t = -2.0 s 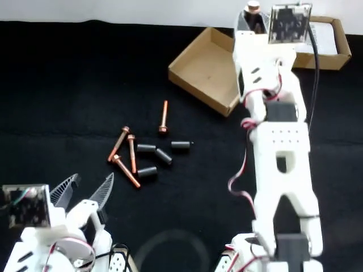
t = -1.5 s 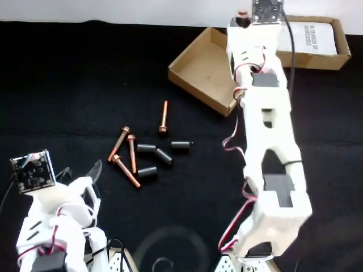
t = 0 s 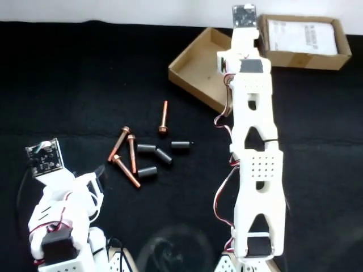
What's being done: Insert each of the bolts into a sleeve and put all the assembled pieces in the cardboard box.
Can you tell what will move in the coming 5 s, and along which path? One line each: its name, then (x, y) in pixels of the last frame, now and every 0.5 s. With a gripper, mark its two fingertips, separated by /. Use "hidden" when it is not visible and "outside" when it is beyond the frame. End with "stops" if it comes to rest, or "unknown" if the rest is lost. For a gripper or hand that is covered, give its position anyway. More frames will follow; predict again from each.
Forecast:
left gripper: (74, 173)/(104, 166) (71, 174)/(99, 167) (56, 186)/(82, 175) (40, 200)/(61, 184) (31, 210)/(51, 192) stops
right gripper: (235, 78)/(248, 78) (223, 80)/(243, 80) (204, 97)/(223, 91) (185, 116)/(199, 104) (175, 140)/(185, 124) (176, 155)/(183, 138) (176, 155)/(182, 137) (177, 153)/(181, 137) (179, 152)/(181, 140) (182, 136)/(185, 126) (197, 96)/(203, 87)

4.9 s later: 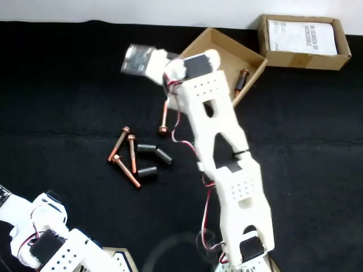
black sleeve: hidden hidden (295, 60) (356, 162) (359, 224) (355, 131) (343, 78) (338, 85) (313, 98) (308, 107) (308, 107)
left gripper: (31, 210)/(51, 192) (31, 209)/(53, 190) (31, 209)/(53, 190) (34, 205)/(56, 188) (44, 186)/(71, 173) (48, 159)/(80, 150) (78, 139)/(110, 139) (105, 146)/(137, 149) (110, 144)/(140, 149) (105, 133)/(133, 141) (103, 127)/(127, 138)
right gripper: (189, 108)/(192, 97) (231, 51)/(244, 45) (282, 58)/(307, 57) (341, 156)/(362, 158) (348, 220)/(362, 221) (344, 118)/(362, 120) (330, 68)/(356, 79) (329, 77)/(346, 87) (305, 91)/(322, 97) (301, 99)/(317, 104) (301, 99)/(317, 104)

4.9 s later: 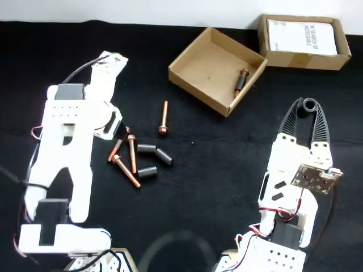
black sleeve: (308, 107) (308, 107) (308, 107) (309, 107) (310, 107) (311, 108) (311, 108) (311, 108) (311, 108) (301, 108) (284, 108)
copper bolt: (119, 143) (119, 143) (119, 143) (109, 144) (100, 144) (95, 144) (95, 144) (95, 144) (95, 143) (98, 130) (103, 111)
copper bolt: (133, 153) (133, 153) (133, 153) (138, 148) (143, 143) (146, 140) stops
left gripper: (102, 127)/(127, 138) (106, 127)/(129, 139) (112, 128)/(130, 139) (105, 128)/(122, 141) (98, 128)/(114, 143) (94, 130)/(105, 148) (94, 129)/(99, 148) (97, 130)/(100, 151) (100, 134)/(103, 147) (103, 123)/(107, 129) (107, 100)/(113, 106)
right gripper: (301, 99)/(317, 104) (301, 99)/(317, 104) (301, 99)/(317, 104) (302, 100)/(318, 104) (303, 100)/(320, 105) (303, 100)/(320, 105) (303, 100)/(320, 105) (303, 100)/(320, 105) (303, 100)/(320, 105) (293, 101)/(310, 106) (276, 102)/(292, 106)

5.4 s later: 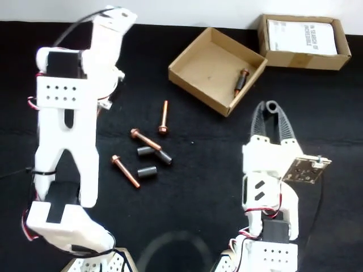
black sleeve: (271, 109) (241, 116) (240, 117) (232, 121) (210, 126) (198, 130) (197, 131) (197, 131) hidden hidden hidden
copper bolt: (108, 96) (136, 86) (168, 73) (154, 89) (165, 97) (186, 99) (190, 96) (188, 96) (198, 102) (197, 107) (197, 109)
left gripper: (109, 83)/(118, 87) (129, 72)/(143, 73) (162, 59)/(176, 61) (148, 84)/(162, 88) (159, 93)/(173, 97) (180, 96)/(193, 100) (184, 93)/(197, 97) (181, 92)/(195, 97) (191, 98)/(204, 104) (191, 103)/(203, 108) (191, 106)/(203, 111)
right gripper: (263, 103)/(278, 106) (232, 111)/(248, 113) (231, 113)/(247, 115) (223, 118)/(238, 119) (201, 125)/(217, 123) (191, 130)/(204, 126) (189, 130)/(202, 127) stops

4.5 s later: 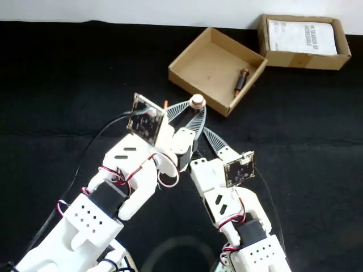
black sleeve: hidden hidden hidden (195, 134) (195, 134) (197, 125) (203, 64) (215, 27) (222, 29) hidden hidden
copper bolt: (197, 107) (197, 109) (196, 114) (195, 127) (195, 130) (197, 122) (203, 62) (215, 26) (223, 34) (225, 53) hidden
left gripper: (191, 103)/(203, 108) (191, 106)/(203, 111) (189, 110)/(202, 115) (183, 124)/(212, 141) (159, 131)/(196, 151) (95, 133)/(135, 134) (98, 148)/(135, 146) (91, 157)/(127, 152) (88, 164)/(123, 157) (92, 177)/(124, 172) (92, 177)/(124, 172)
right gripper: (189, 131)/(202, 128) (188, 131)/(202, 128) (188, 131)/(202, 128) (187, 131)/(202, 128) (187, 131)/(202, 128) (189, 121)/(205, 118) (194, 63)/(211, 61) (206, 25)/(223, 25) (216, 32)/(230, 32) (220, 56)/(232, 56) (224, 78)/(236, 78)

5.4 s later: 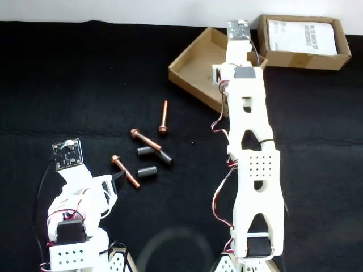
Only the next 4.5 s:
right gripper: (222, 79)/(240, 79) (206, 87)/(227, 84) (190, 112)/(209, 105) (179, 152)/(192, 139) (168, 156)/(181, 143) (159, 160)/(172, 148) (161, 160)/(171, 150) (169, 151)/(177, 143) (184, 127)/(193, 119) (202, 129)/(213, 121)

